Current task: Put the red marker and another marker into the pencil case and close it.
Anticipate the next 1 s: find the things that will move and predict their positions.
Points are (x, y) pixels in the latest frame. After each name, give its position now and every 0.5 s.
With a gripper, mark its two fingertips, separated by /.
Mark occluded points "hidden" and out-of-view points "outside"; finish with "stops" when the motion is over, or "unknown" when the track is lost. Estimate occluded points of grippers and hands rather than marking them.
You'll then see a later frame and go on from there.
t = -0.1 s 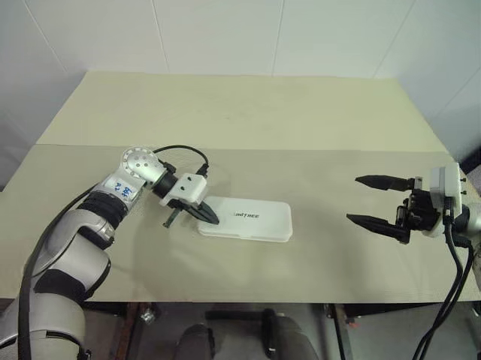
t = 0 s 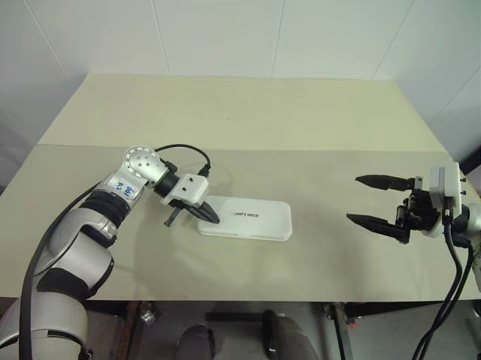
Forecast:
left gripper: (219, 221)/(218, 223) (226, 202)/(225, 204) (233, 184)/(233, 185)
right gripper: (356, 178)/(347, 215) (356, 174)/(348, 210) (357, 170)/(348, 205)

